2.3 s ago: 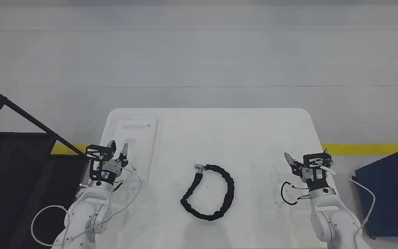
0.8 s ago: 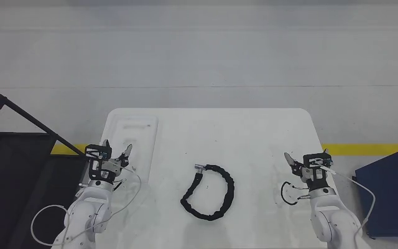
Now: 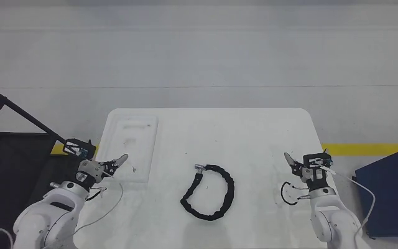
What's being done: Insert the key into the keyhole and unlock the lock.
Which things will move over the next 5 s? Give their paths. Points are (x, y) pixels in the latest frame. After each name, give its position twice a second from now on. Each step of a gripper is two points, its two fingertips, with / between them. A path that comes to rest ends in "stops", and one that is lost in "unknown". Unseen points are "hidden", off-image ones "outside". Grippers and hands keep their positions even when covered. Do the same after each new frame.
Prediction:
silver key: (134, 169) (134, 169) (134, 169) hidden hidden hidden (135, 171) (135, 171) (135, 171) (128, 159) (119, 148)
robot's left gripper: (90, 142)/(129, 156) (87, 139)/(121, 158) (103, 158)/(134, 166) (115, 172)/(146, 171) (117, 169)/(146, 166) (126, 173)/(147, 171) (130, 170)/(143, 169) (131, 172)/(142, 171) (134, 172)/(138, 172) (130, 164)/(130, 164) (115, 148)/(115, 148)

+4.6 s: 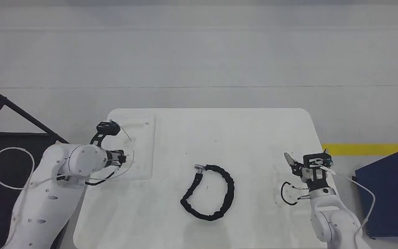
silver key: (126, 156) (117, 146) (140, 159) (150, 166) (153, 168) stops
robot's left gripper: (126, 158)/(126, 158) (116, 149)/(117, 149) (139, 161)/(139, 162) (156, 179)/(156, 179) (150, 172)/(150, 172) stops
robot's right gripper: (283, 154)/(323, 149) (283, 153)/(323, 149) (283, 153)/(323, 149) (283, 153)/(323, 149) (283, 153)/(323, 149) (283, 153)/(323, 149) (268, 147)/(309, 128) (244, 165)/(260, 129) (221, 179)/(228, 144) (213, 178)/(221, 146) (213, 167)/(215, 160)

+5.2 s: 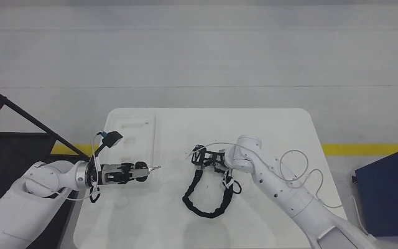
black chain lock: (209, 189) (209, 189) (209, 189) (209, 189) (209, 189) (209, 189) (208, 186) (207, 187) (207, 194) (201, 204) (197, 205)
robot's right gripper: (212, 163)/(213, 162) (211, 165)/(211, 163) (209, 170)/(211, 160) (208, 168)/(210, 157) (208, 171)/(210, 157) (207, 165)/(208, 164) (207, 162)/(207, 162) (209, 154)/(209, 154) (208, 180)/(208, 179) (200, 183)/(200, 182) (198, 185)/(198, 184)

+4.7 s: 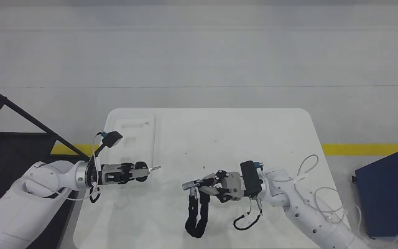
silver key: (153, 169) (153, 169) (153, 169) (155, 169) (166, 170) (171, 178) (175, 175) (179, 173) (182, 172) stops
black chain lock: (197, 208) (197, 203) (201, 195) (204, 188) stops
robot's left gripper: (150, 172)/(150, 172) (150, 172)/(150, 172) (150, 172)/(150, 172) (154, 170)/(153, 170) (166, 175)/(166, 175) (169, 180)/(169, 180) (175, 178)/(175, 178) (178, 175)/(178, 175) (180, 174)/(180, 174) (181, 173)/(181, 173) (181, 170)/(181, 171)
robot's right gripper: (198, 185)/(198, 184) (198, 186)/(198, 185) (206, 167)/(206, 167) stops

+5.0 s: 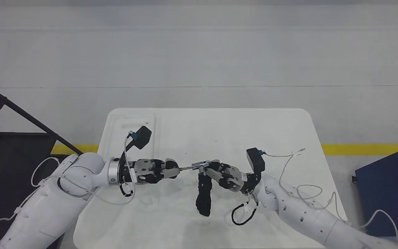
silver key: (183, 169) (183, 169) (185, 170) (187, 171) (189, 171) (188, 173) (189, 167) (197, 154) (200, 149) stops
black chain lock: (204, 186) (203, 186) (204, 186) (205, 185) (206, 185) (205, 186) (207, 182) (214, 172) (216, 167) stops
robot's left gripper: (181, 170)/(181, 171) (181, 171)/(181, 171) (186, 173)/(186, 173) (191, 170)/(191, 170) (195, 172)/(195, 172) (187, 159)/(197, 183) (170, 156)/(183, 190) (169, 155)/(181, 190) (176, 156)/(185, 186) (194, 151)/(202, 177) (196, 144)/(207, 160)
robot's right gripper: (205, 168)/(205, 167) (205, 168)/(205, 167) (205, 168)/(205, 167) (205, 168)/(205, 167) (205, 168)/(205, 167) (205, 168)/(205, 167) (209, 160)/(209, 160) (219, 147)/(219, 147) stops

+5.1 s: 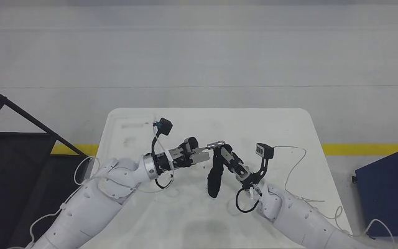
silver key: (200, 149) (200, 149) (200, 149) (200, 149) (200, 148) (201, 146) (197, 147) (192, 148) (202, 154) (203, 157) (201, 159)
robot's left gripper: (197, 143)/(209, 157) (201, 140)/(216, 154) (204, 138)/(221, 151) (200, 140)/(216, 151) (197, 140)/(213, 150) (192, 139)/(210, 147) (196, 143)/(214, 153) (194, 140)/(212, 149) (196, 144)/(212, 157) (183, 137)/(197, 148) (181, 146)/(187, 174)
robot's right gripper: (219, 147)/(219, 147) (219, 147)/(219, 147) (219, 147)/(219, 147) (219, 147)/(219, 147) (219, 146)/(218, 146) (220, 145)/(220, 145) (214, 149)/(214, 149) (218, 146)/(218, 146) (221, 147)/(221, 146) (226, 145)/(225, 145) (228, 142)/(227, 141)

